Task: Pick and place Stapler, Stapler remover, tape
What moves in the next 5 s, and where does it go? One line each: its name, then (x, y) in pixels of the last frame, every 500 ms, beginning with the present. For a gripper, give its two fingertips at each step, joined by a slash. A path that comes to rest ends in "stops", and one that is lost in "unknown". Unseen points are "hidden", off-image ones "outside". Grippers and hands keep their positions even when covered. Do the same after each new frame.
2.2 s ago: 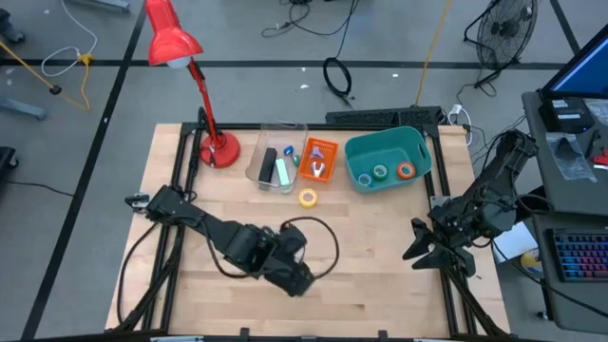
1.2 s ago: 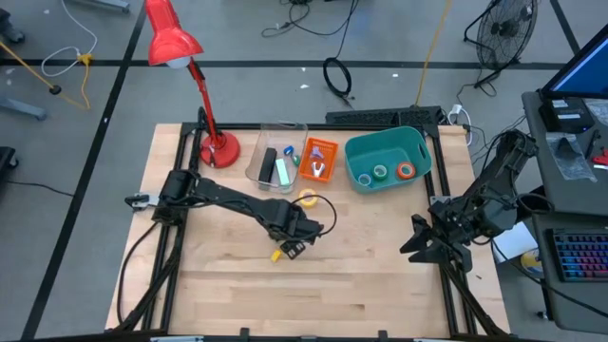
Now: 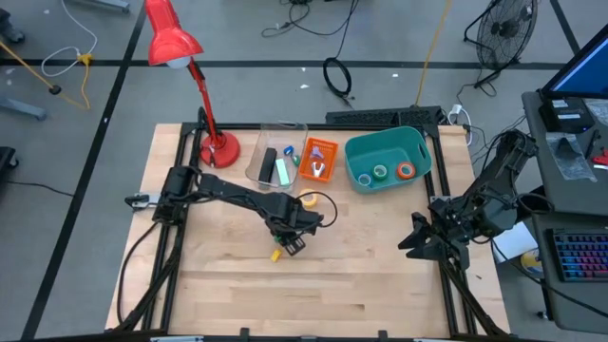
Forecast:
small green stapler: (278, 237) hidden hidden hidden hidden (339, 189) (343, 188) (348, 187) hidden hidden hidden
robot's left gripper: (276, 231)/(281, 238) (265, 236)/(273, 247) (269, 238)/(274, 246) (273, 238)/(276, 242) (303, 223)/(305, 227) (329, 192)/(332, 196) (349, 202)/(351, 207) (333, 168)/(336, 172) (291, 132)/(295, 134) (278, 143)/(282, 145) (279, 147)/(283, 149)
robot's right gripper: (406, 254)/(400, 248) (406, 254)/(399, 248) (404, 250)/(398, 244) (403, 248)/(397, 242) (401, 243)/(395, 237) (396, 232)/(392, 226) (377, 211)/(377, 205) (371, 204)/(370, 200) (374, 205)/(372, 200) stops

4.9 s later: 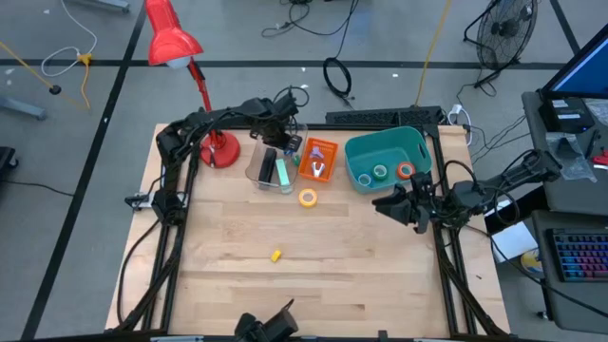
robot's left gripper: (280, 147)/(284, 148) (280, 149)/(284, 150) (278, 149)/(282, 151) (280, 151)/(285, 153) (280, 147)/(288, 151) (292, 154)/(298, 158) (294, 208)/(299, 215) (272, 249)/(279, 258) (270, 247)/(282, 261) (271, 248)/(280, 260) (272, 244)/(281, 256)

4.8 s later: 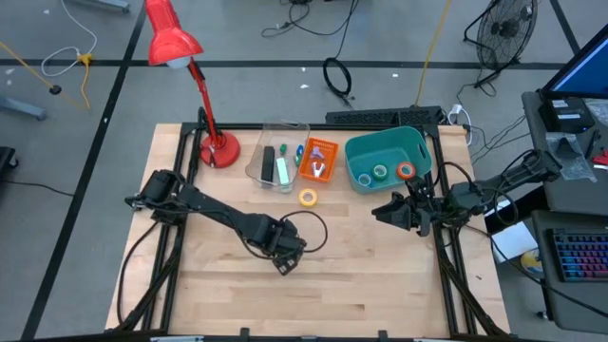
robot's left gripper: (272, 244)/(281, 256) (265, 246)/(273, 258) (265, 247)/(273, 258) (267, 249)/(272, 256) (285, 250)/(288, 254) (291, 169)/(295, 173) (284, 148)/(288, 149) (289, 153)/(293, 155) (290, 152)/(294, 155) (288, 148)/(292, 150) (283, 151)/(287, 153)

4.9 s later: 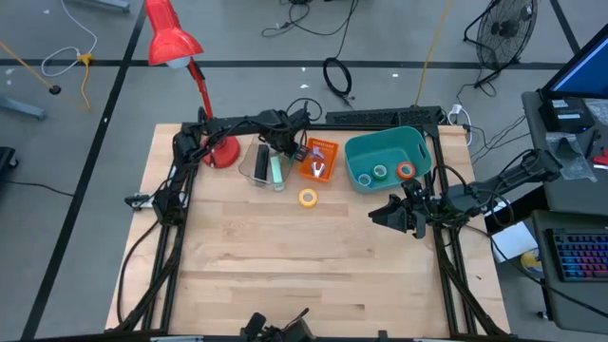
yellow tape roll: (308, 198) (308, 198) (308, 198) hidden hidden hidden hidden hidden (342, 196) (356, 182) (366, 191)
robot's left gripper: (284, 150)/(288, 152) (280, 150)/(289, 155) (288, 127)/(297, 134) (308, 182)/(310, 190) (308, 201)/(309, 214) (303, 192)/(305, 206) (309, 200)/(310, 213) (308, 210)/(309, 212) (352, 196)/(352, 198) (355, 193)/(355, 195) (369, 199)/(369, 200)
robot's right gripper: (373, 219)/(369, 215) (373, 219)/(369, 215) (373, 219)/(369, 215) (374, 222)/(370, 218) (373, 229)/(369, 224) (371, 234)/(368, 230) (371, 234)/(367, 229) (371, 233)/(368, 229) (371, 230)/(368, 226) (376, 203)/(372, 197) (369, 201)/(367, 195)

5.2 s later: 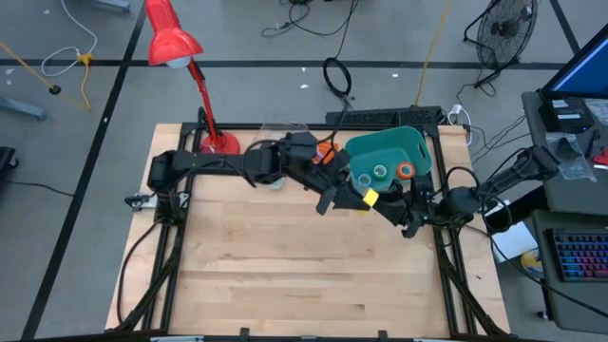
yellow tape roll: (371, 198) (373, 197) (373, 196) (369, 198) (371, 177) (377, 148) hidden hidden hidden hidden hidden
robot's left gripper: (370, 206)/(369, 208) (373, 208)/(372, 210) (373, 205)/(372, 209) (353, 187)/(355, 196) (297, 159)/(306, 168) (303, 183)/(310, 193) (303, 195)/(310, 205) stops
robot's right gripper: (369, 201)/(367, 195) (369, 197)/(366, 191) (367, 195)/(367, 194) (366, 197)/(365, 196) (372, 178)/(373, 177) (383, 145)/(384, 145) (387, 151)/(389, 150) (403, 151)/(405, 151) (402, 154)/(404, 153) (399, 154)/(401, 153) (395, 152)/(402, 149)

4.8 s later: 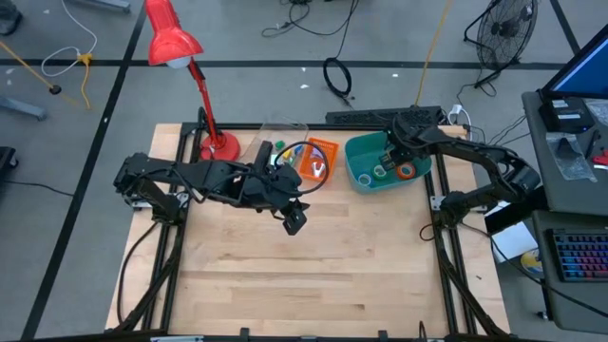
yellow tape roll: hidden (400, 156) hidden (400, 156) (400, 154) (401, 148) (402, 142) stops
teal plastic bin: (388, 159) (388, 159) (388, 159) (388, 159) (386, 155) (386, 148) (387, 141) stops
robot's left gripper: (303, 194)/(309, 205) (303, 192)/(310, 203) (303, 188)/(310, 199) (304, 186)/(311, 197) (303, 186)/(311, 197) (303, 188)/(310, 199) (303, 188)/(310, 199) (303, 188)/(310, 199) (302, 193)/(309, 204) (308, 196)/(315, 206) (307, 205)/(314, 216)
robot's right gripper: (398, 155)/(403, 153) (382, 133)/(388, 130) (387, 186)/(387, 186) (382, 200)/(382, 200) (377, 186)/(377, 186) (378, 175)/(378, 175) (383, 168)/(383, 168) (383, 164)/(383, 164) (366, 178)/(366, 178) (333, 197)/(333, 197) (320, 190)/(320, 190)

